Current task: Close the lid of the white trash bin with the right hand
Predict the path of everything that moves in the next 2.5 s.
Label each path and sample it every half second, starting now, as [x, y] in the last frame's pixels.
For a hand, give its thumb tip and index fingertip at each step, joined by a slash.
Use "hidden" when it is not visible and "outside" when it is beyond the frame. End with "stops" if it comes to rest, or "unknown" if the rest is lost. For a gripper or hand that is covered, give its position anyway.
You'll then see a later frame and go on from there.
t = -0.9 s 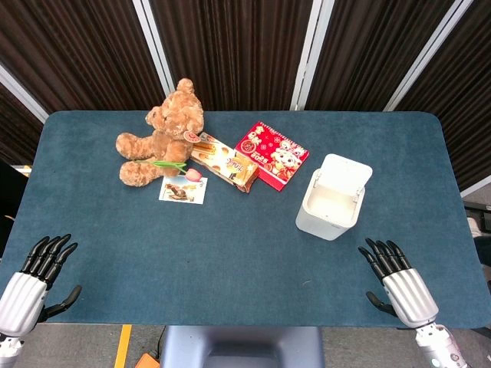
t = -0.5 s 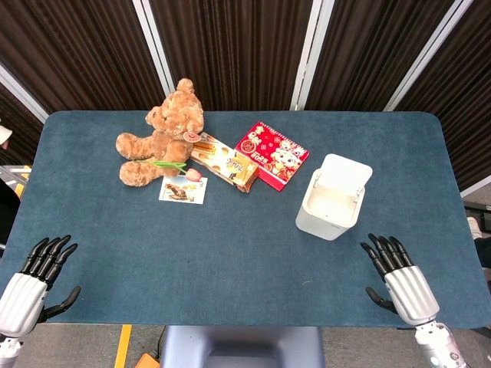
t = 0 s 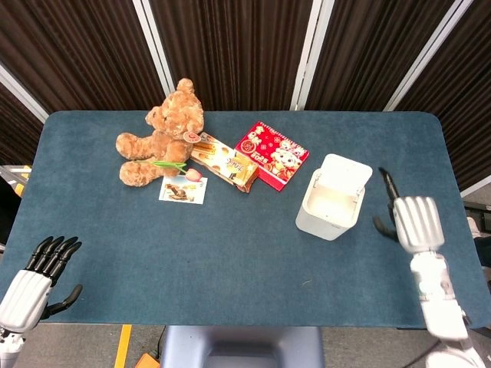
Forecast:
white trash bin lid: [344, 174] [342, 175] [337, 188] [335, 196] stops
right robot hand: [374, 218]/[381, 168] [349, 202]/[348, 156] [352, 226]/[338, 181] [353, 243]/[338, 201] [359, 259]/[349, 216] [363, 269]/[357, 225]

